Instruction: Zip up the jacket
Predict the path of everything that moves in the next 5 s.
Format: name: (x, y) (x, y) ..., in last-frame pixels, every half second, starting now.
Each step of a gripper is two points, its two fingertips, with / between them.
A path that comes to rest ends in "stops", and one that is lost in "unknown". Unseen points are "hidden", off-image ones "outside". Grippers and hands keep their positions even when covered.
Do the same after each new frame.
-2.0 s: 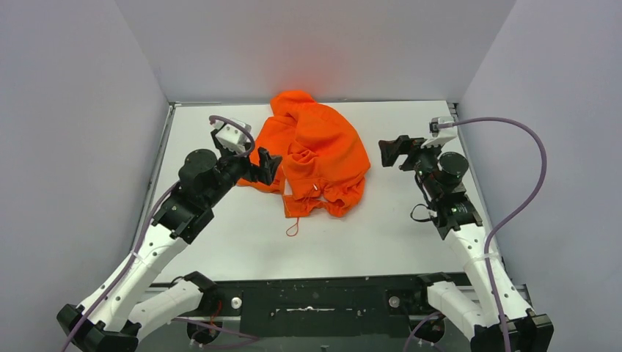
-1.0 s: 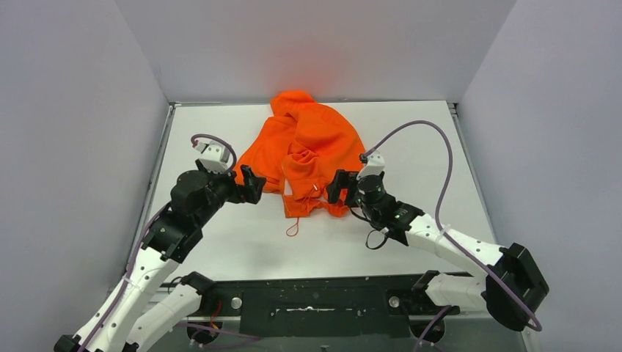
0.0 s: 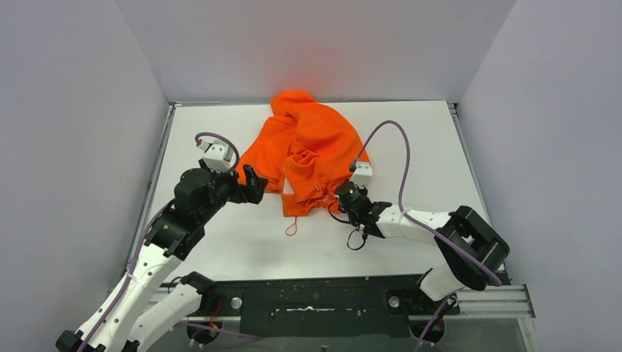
orange jacket: (310, 154) (308, 151) (305, 148) (304, 166) (303, 187) (303, 190) (302, 193) (301, 198) stops
robot's left gripper: (238, 173)/(265, 179) (234, 172)/(261, 176) (232, 171)/(259, 176) (242, 148)/(268, 162) (269, 149)/(287, 172) (288, 158)/(298, 173) (290, 161)/(290, 161) (265, 166)/(265, 166) (254, 174)/(254, 174) stops
robot's right gripper: (346, 196)/(347, 196) (344, 142)/(346, 142) (331, 102)/(333, 101) (318, 95)/(319, 93) (309, 117)/(310, 115) (309, 117)/(310, 115) (307, 126)/(309, 124) (310, 163)/(321, 151) (334, 190)/(351, 173) (331, 204)/(346, 189) (340, 201)/(340, 200)

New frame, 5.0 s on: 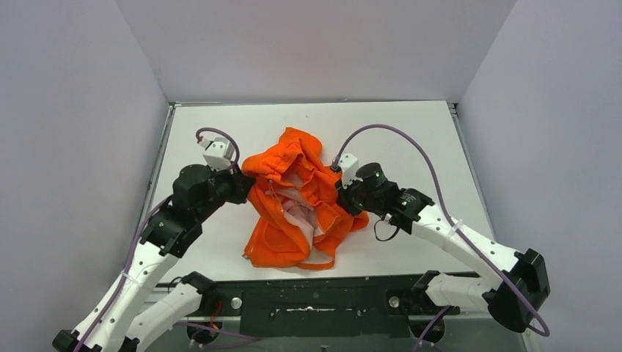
orange jacket: (298, 202) (294, 161) (292, 174) (291, 193) (302, 183) (312, 172) stops
robot's left gripper: (253, 177)/(253, 177) (240, 129)/(240, 129) (214, 95)/(214, 95) (257, 128)/(257, 128) (265, 119)/(265, 119) (267, 113)/(267, 113) (247, 96)/(265, 92) (283, 117)/(302, 118) (306, 181)/(323, 183) (315, 214)/(329, 214) (325, 223)/(336, 222)
robot's right gripper: (340, 200)/(340, 199) (344, 142)/(344, 142) (353, 107)/(353, 106) (352, 126)/(353, 126) (376, 110)/(377, 110) (366, 96)/(366, 96) (384, 101)/(404, 105) (386, 139)/(407, 143) (391, 176)/(412, 183) (391, 187)/(412, 194) (390, 187)/(411, 195)

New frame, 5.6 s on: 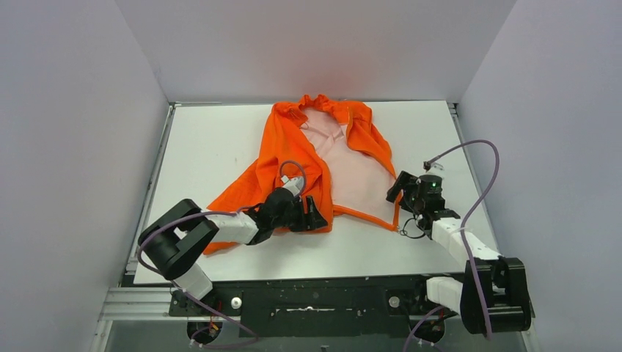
robot's left gripper: (312, 223)/(324, 223) (285, 221)/(297, 219) (260, 218)/(270, 212) (266, 216)/(274, 211) (280, 212)/(288, 209) (285, 216)/(294, 212) stops
robot's right gripper: (391, 192)/(412, 201) (380, 190)/(396, 197) (395, 175)/(395, 175) (436, 149)/(437, 149) (461, 147)/(462, 147) (391, 170)/(391, 170) (352, 202)/(353, 202) (335, 224)/(336, 224) (318, 226)/(331, 217) (351, 202)/(376, 197) (358, 213)/(384, 211)

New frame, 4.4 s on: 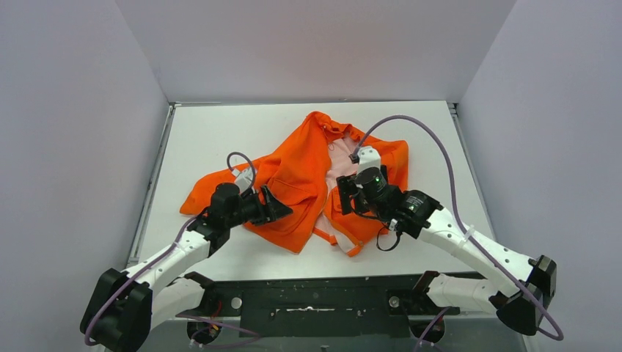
robot's left gripper: (280, 212)/(290, 210) (281, 212)/(293, 210) (284, 216)/(297, 214) (283, 219)/(297, 217) (286, 219)/(300, 217) (291, 214)/(304, 212) (291, 214)/(304, 211) (287, 216)/(300, 214) (284, 217)/(298, 215) (283, 219)/(296, 217) (279, 224)/(293, 222)
robot's right gripper: (344, 198)/(367, 192) (357, 213)/(383, 210) (356, 215)/(380, 214) (375, 208)/(376, 208) (386, 188)/(387, 188) (378, 201)/(379, 201) (373, 217)/(374, 217) (365, 210)/(381, 212) (348, 210)/(367, 210) (323, 243)/(341, 239) (330, 251)/(349, 248)

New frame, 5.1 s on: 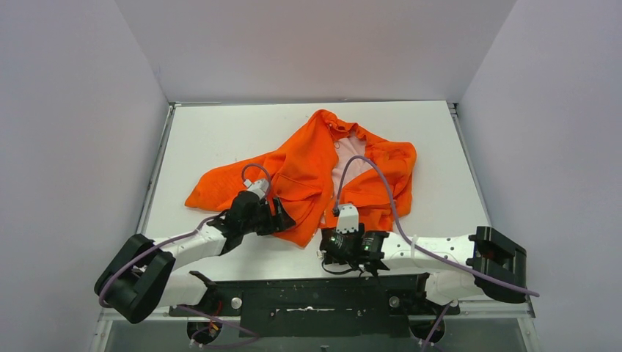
robot's left gripper: (279, 224)/(293, 222) (279, 225)/(293, 223) (279, 225)/(293, 223) (279, 224)/(293, 223) (279, 224)/(293, 222) (283, 225)/(297, 224) (294, 219)/(311, 222) (282, 232)/(303, 238) (285, 232)/(305, 240) (287, 233)/(303, 241) (296, 237)/(296, 237)
robot's right gripper: (331, 251)/(350, 248) (331, 248)/(354, 246) (332, 251)/(355, 249) (335, 251)/(354, 248) (342, 249)/(344, 248) (348, 247)/(348, 247) (349, 240)/(349, 240) stops

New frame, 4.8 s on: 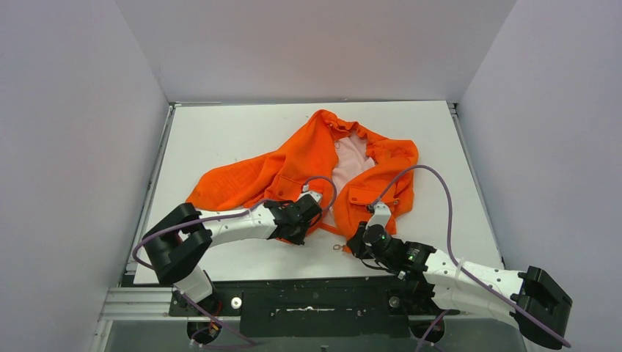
robot's left gripper: (295, 237)/(296, 237) (300, 240)/(301, 240) (300, 238)/(311, 242) (301, 231)/(317, 239) (297, 236)/(316, 246) (297, 236)/(316, 246) (298, 237)/(315, 247) (305, 241)/(308, 243) (308, 243)/(308, 243) (305, 225)/(305, 225) (306, 210)/(306, 210)
robot's right gripper: (351, 242)/(351, 242) (349, 241)/(350, 241) (349, 240)/(349, 240) (349, 240)/(349, 240) (349, 240)/(349, 240) (349, 240)/(349, 240) (350, 241)/(350, 241) (349, 241)/(350, 241) (348, 240)/(348, 240) (336, 229)/(336, 229) (331, 229)/(331, 229)

